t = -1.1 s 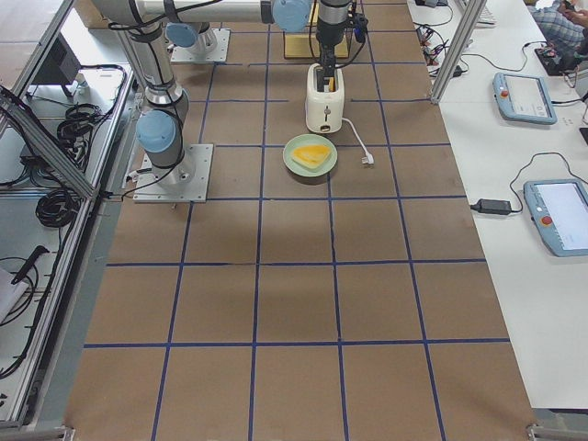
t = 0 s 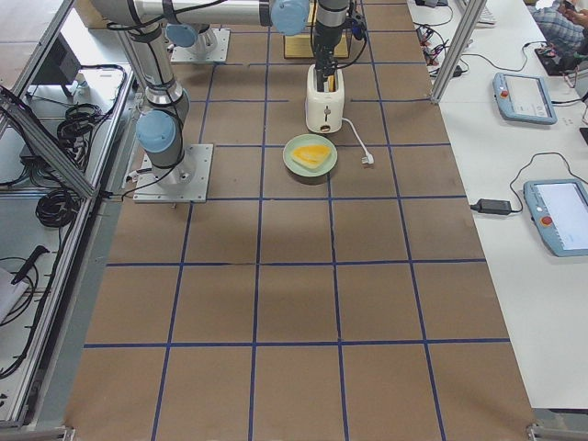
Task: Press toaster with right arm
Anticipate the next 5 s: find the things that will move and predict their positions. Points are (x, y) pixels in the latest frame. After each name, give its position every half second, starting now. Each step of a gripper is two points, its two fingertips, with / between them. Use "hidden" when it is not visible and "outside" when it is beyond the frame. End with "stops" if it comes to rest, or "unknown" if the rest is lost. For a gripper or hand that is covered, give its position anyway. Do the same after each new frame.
robot gripper: (324, 82)/(326, 82) (327, 87)/(329, 87) (329, 91)/(331, 91) (330, 99)/(333, 99) (330, 110)/(333, 110) (330, 111)/(333, 111) (327, 115)/(329, 115) (326, 118)/(328, 118) (325, 120)/(328, 120) (324, 123)/(327, 123) (327, 118)/(330, 118)

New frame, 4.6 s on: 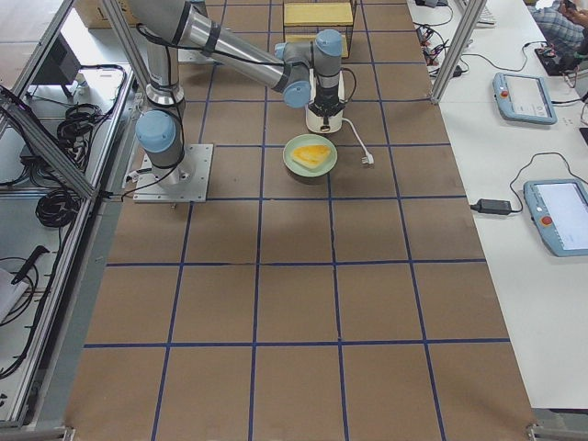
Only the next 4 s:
toaster lever: (326, 123) (327, 116) (327, 111) stops
yellow toast slice: hidden hidden hidden hidden (331, 87) (331, 81) (331, 76) stops
robot gripper: (324, 123)/(327, 123) (328, 117)/(330, 117) (330, 108)/(333, 108) (331, 93)/(334, 93) (333, 80)/(335, 80) (334, 76)/(336, 76) (335, 73)/(336, 73) stops

